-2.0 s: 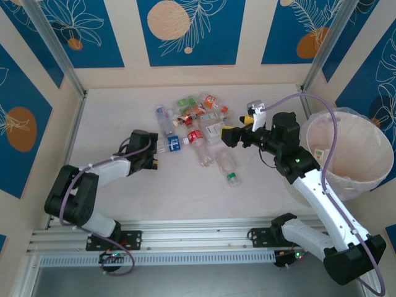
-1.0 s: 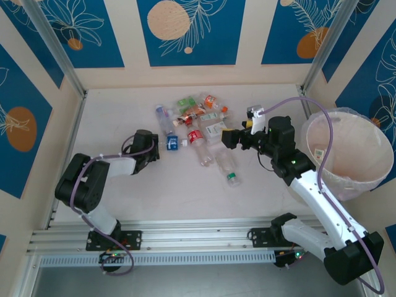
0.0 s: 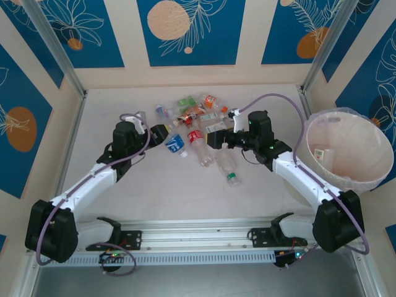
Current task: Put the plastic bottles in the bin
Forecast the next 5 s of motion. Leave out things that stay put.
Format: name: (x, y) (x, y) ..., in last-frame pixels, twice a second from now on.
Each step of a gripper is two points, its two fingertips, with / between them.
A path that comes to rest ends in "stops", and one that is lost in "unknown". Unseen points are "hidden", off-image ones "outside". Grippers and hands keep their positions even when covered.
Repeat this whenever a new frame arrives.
clear bottle with blue label: (173, 140) (189, 137) (197, 135) (207, 134) (230, 123) (276, 108) hidden hidden hidden hidden hidden
robot's left gripper: (160, 132)/(167, 129) (180, 125)/(186, 125) (187, 123)/(193, 123) (181, 124)/(193, 124) (160, 129)/(178, 124) (154, 136)/(172, 129) (153, 136)/(170, 128) (152, 136)/(169, 128) (154, 131)/(170, 122) stops
robot's right gripper: (206, 136)/(220, 132) (191, 139)/(202, 131) (186, 138)/(193, 134) (199, 136)/(207, 132) (221, 126)/(232, 121) (263, 108)/(278, 106) (320, 108)/(336, 113) (348, 133)/(362, 143) (358, 150)/(375, 171) (345, 137)/(364, 160) (307, 112)/(330, 127)

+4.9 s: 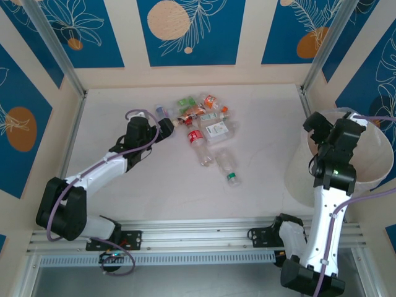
clear bottle with dark green band: (227, 166) (227, 166) (227, 166) (227, 166) (227, 166) (228, 162) (230, 154) (238, 140) (251, 125) (285, 108) hidden
robot's left gripper: (152, 133)/(169, 123) (152, 133)/(169, 124) (149, 140)/(165, 130) (143, 142)/(159, 132) (140, 143)/(156, 133) (139, 145)/(155, 134) (139, 145)/(155, 134) (141, 144)/(156, 133) (143, 144)/(159, 134) (167, 135)/(182, 131) (173, 136)/(188, 134)
robot's right gripper: (318, 117)/(341, 136) (261, 109)/(283, 112) (223, 130)/(244, 127) (214, 142)/(233, 140) (214, 154)/(232, 151) (216, 159)/(231, 156) (219, 151)/(230, 148) (229, 128)/(241, 126) (242, 113)/(256, 112) (277, 89)/(293, 89) (344, 90)/(366, 97)

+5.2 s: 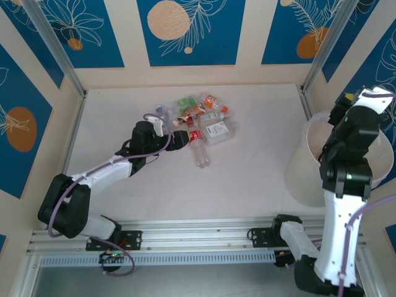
cola bottle with red label: (197, 145) (197, 145) (197, 145) (197, 145) (197, 145) (197, 145) (195, 145) (191, 145) (201, 138) (214, 130) (218, 130)
robot's left gripper: (173, 137)/(189, 135) (175, 135)/(190, 133) (177, 134)/(192, 131) (178, 143)/(197, 139) (183, 152)/(204, 148) (189, 156)/(209, 155) (191, 160)/(206, 160) (188, 162)/(200, 162) (196, 157)/(207, 159) (209, 148)/(217, 154) (213, 150)/(219, 156)
robot's right gripper: (354, 98)/(374, 107) (341, 131)/(364, 147) (334, 126)/(361, 146) (311, 116)/(336, 131) (255, 114)/(277, 115) (247, 117)/(269, 117) (246, 118)/(267, 118) (241, 119)/(263, 119) (238, 115)/(257, 117) (221, 114)/(235, 119) (210, 115)/(221, 120)

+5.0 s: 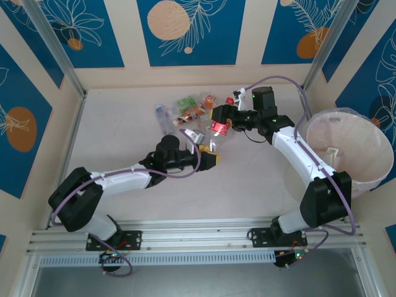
cola bottle with red label: (218, 131) (222, 128) hidden hidden hidden hidden hidden hidden hidden (346, 151) (346, 151)
robot's left gripper: (213, 150)/(219, 156) (211, 148)/(222, 158) (189, 142)/(206, 149) (171, 141)/(190, 141) (172, 143)/(191, 141) (180, 139)/(199, 138) (182, 140)/(201, 139) (183, 141)/(201, 139) (177, 143)/(196, 140) (156, 147)/(174, 138) (157, 142)/(176, 135)
robot's right gripper: (210, 115)/(221, 120) (214, 116)/(222, 118) (227, 113)/(236, 114) (270, 97)/(286, 95) (348, 85)/(370, 92) (366, 104)/(386, 113) (358, 120)/(376, 126) (347, 114)/(379, 125) (327, 106)/(355, 119) (266, 100)/(289, 102) (229, 118)/(250, 112)

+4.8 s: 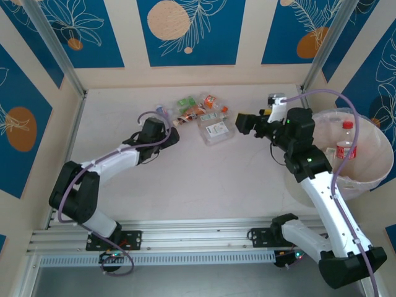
bluish bottle with purple label: (165, 121) hidden hidden hidden (163, 123) (186, 122) (209, 122) (217, 125) (224, 127) (248, 123) (273, 119)
robot's left gripper: (155, 143)/(173, 135) (157, 139)/(174, 133) (161, 129)/(177, 125) (159, 137)/(170, 134) (161, 140)/(169, 139) (187, 141)/(192, 143) (207, 141)/(211, 144) (212, 144)/(214, 148) (206, 138)/(214, 148) (185, 130)/(201, 136) (178, 132)/(196, 135)
robot's right gripper: (239, 113)/(260, 111) (227, 117)/(249, 112) (228, 116)/(250, 111) (229, 116)/(251, 111) (230, 116)/(252, 113) (221, 113)/(235, 119) (210, 111)/(220, 118) (212, 115)/(217, 118) (220, 114)/(226, 117) (239, 114)/(248, 115) (272, 104)/(285, 104)

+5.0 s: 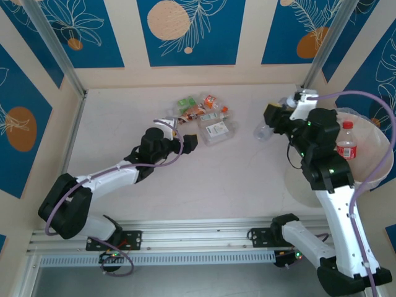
bluish bottle with purple label: (273, 119) hidden hidden hidden hidden hidden (348, 170) stops
robot's left gripper: (178, 132)/(196, 135) (179, 134)/(197, 138) (184, 130)/(202, 134) (186, 131)/(203, 134) (185, 132)/(202, 134) (175, 131)/(192, 128) (167, 122)/(186, 122) (172, 120)/(186, 123) (176, 126)/(186, 128) (174, 124)/(188, 127) (179, 124)/(187, 127)
robot's right gripper: (271, 104)/(284, 105) (341, 96)/(360, 102) (340, 116)/(365, 133) (329, 111)/(356, 128) (314, 108)/(339, 123) (271, 97)/(293, 102) (241, 102)/(262, 103) (245, 107)/(267, 108) (247, 108)/(270, 109) stops

